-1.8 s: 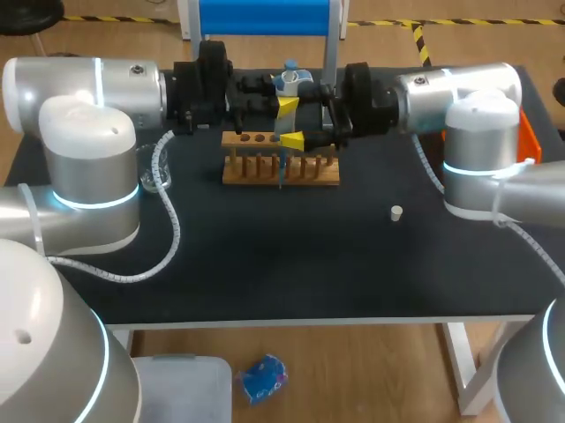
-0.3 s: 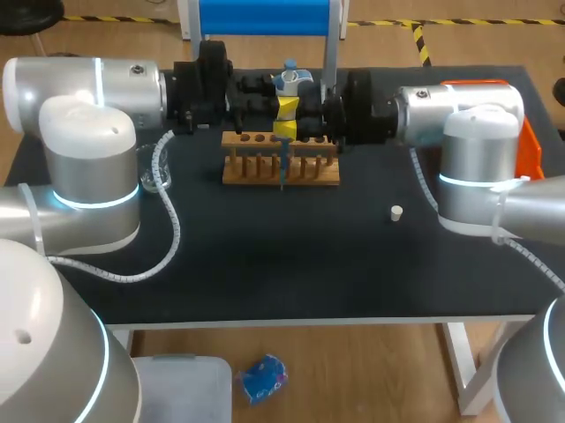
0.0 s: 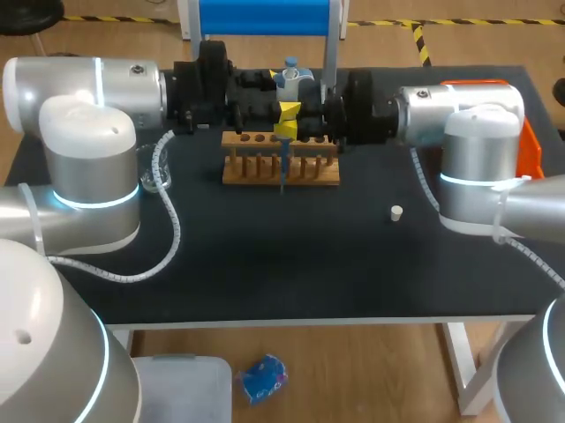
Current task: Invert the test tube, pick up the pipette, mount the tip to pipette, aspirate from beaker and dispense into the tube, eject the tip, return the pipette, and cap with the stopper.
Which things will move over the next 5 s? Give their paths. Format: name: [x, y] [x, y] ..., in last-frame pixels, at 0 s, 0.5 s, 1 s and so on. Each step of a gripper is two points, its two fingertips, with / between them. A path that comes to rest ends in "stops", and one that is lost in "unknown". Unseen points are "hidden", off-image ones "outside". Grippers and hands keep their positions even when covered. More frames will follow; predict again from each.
grey and blue pipette: [287, 111] [313, 96] [388, 62] [442, 66] [496, 70] [539, 73] [536, 72] [537, 83] stops
clear pipette tip: [282, 186] [306, 165] [367, 138] [414, 138] [461, 138] [498, 137] [495, 135] [499, 144] stops
robot's left gripper: [293, 84]/[300, 104] [290, 76]/[303, 113] [290, 76]/[303, 113] [290, 76]/[302, 113] [290, 76]/[302, 113] [290, 76]/[302, 113] [290, 76]/[302, 113] [290, 76]/[302, 113] [290, 76]/[302, 113] [290, 76]/[302, 113] [342, 42]/[353, 78]
robot's right gripper: [270, 125]/[270, 115] [298, 111]/[295, 101] [372, 78]/[368, 69] [445, 65]/[442, 55] [502, 73]/[499, 63] [520, 82]/[517, 72] [518, 84]/[514, 74] [519, 95]/[516, 85] stops

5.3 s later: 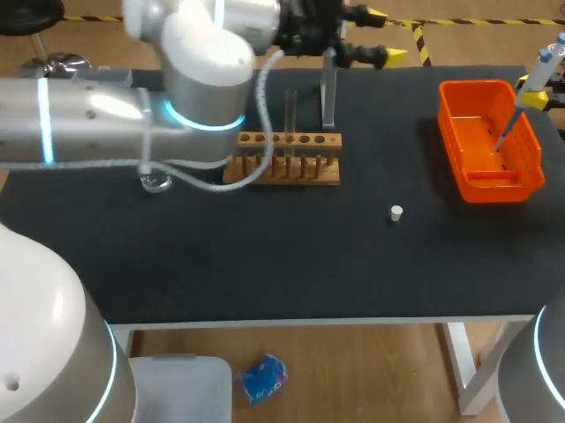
robot's left gripper: [387, 21]/[402, 53] [447, 27]/[467, 57] [477, 27]/[497, 56] [508, 34]/[514, 43] [524, 32]/[524, 32] [537, 32]/[537, 32] [548, 37]/[548, 37] [551, 42]/[551, 42] [550, 44]/[550, 44] [551, 46]/[551, 46] [549, 51]/[549, 51]

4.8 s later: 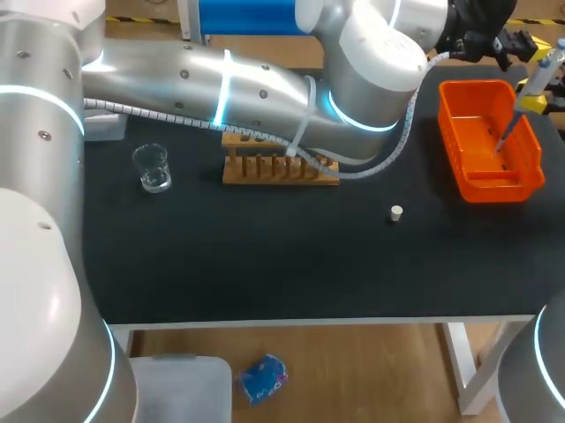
robot's left gripper: [550, 50]/[550, 50] [547, 54]/[547, 54] [548, 57]/[548, 57] [550, 58]/[550, 58] [550, 48]/[550, 48] [547, 31]/[557, 46] [515, 27]/[534, 61] [483, 36]/[500, 70] [459, 46]/[473, 86] [396, 75]/[408, 115] [376, 78]/[388, 118]

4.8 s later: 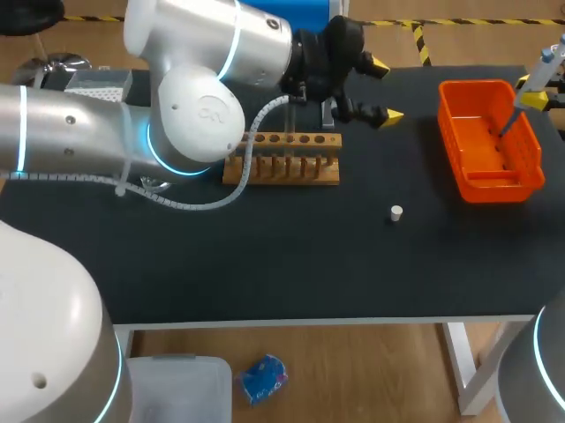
grey and blue pipette: [538, 83] [538, 83] [538, 83] [538, 83] [538, 83] [538, 83] [538, 83] [538, 83] [523, 81] [489, 99] [466, 119]
robot's left gripper: [389, 74]/[401, 114] [346, 94]/[358, 135] [326, 119]/[336, 158] [320, 123]/[332, 162] [320, 129]/[334, 168] [321, 117]/[333, 155] [321, 110]/[333, 148] stops
robot's right gripper: [519, 95]/[515, 85] [519, 95]/[515, 85] [519, 95]/[515, 85] [519, 95]/[515, 85] [519, 95]/[515, 85] [519, 95]/[515, 85] [519, 95]/[515, 85] [519, 95]/[515, 85] [518, 87]/[513, 78] [470, 118]/[466, 107] [443, 135]/[442, 124]

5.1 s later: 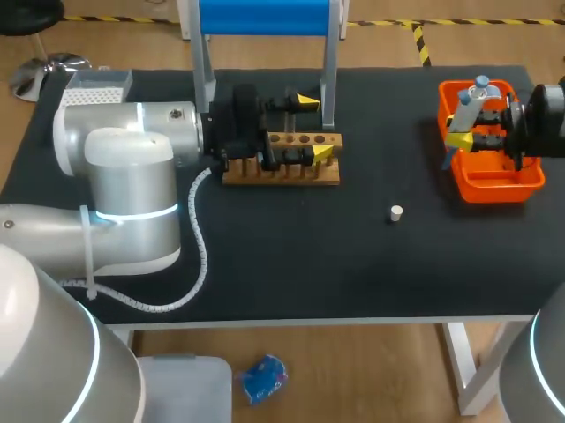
grey and blue pipette: [463, 122] [437, 144] [382, 146] [347, 145] [353, 144] [351, 137] [338, 133] [330, 129] stops
robot's left gripper: [320, 108]/[332, 146] [320, 108]/[332, 146] [320, 108]/[332, 146] [320, 108]/[332, 146] [324, 106]/[336, 139] [325, 104]/[337, 137] [325, 104]/[337, 137] [325, 104]/[337, 137] [325, 104]/[337, 137] [327, 110]/[334, 130] [329, 114]/[332, 123]
robot's right gripper: [443, 136]/[442, 124] [416, 162]/[414, 150] [354, 170]/[353, 157] [326, 156]/[325, 144] [335, 158]/[334, 147] [333, 156]/[331, 146] [322, 152]/[319, 143] [311, 145]/[308, 136] stops

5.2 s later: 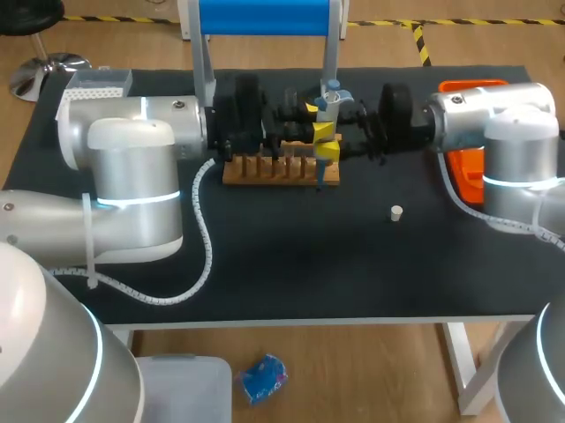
grey and blue pipette: [327, 129] [327, 129] [327, 129] [327, 129] [327, 129] [327, 129] [328, 129] [287, 112] [252, 98] [217, 84] [182, 71]
robot's left gripper: [329, 115]/[333, 124] [329, 115]/[333, 124] [329, 115]/[333, 124] [329, 115]/[333, 124] [329, 115]/[333, 124] [329, 115]/[333, 124] [330, 115]/[333, 124] [291, 97]/[296, 106] [215, 77]/[220, 85] [196, 79]/[202, 87] [181, 54]/[188, 60]
robot's right gripper: [312, 147]/[307, 129] [351, 159]/[343, 123] [381, 139]/[382, 103] [347, 77]/[356, 42] [322, 51]/[332, 20] [303, 49]/[315, 19] stops

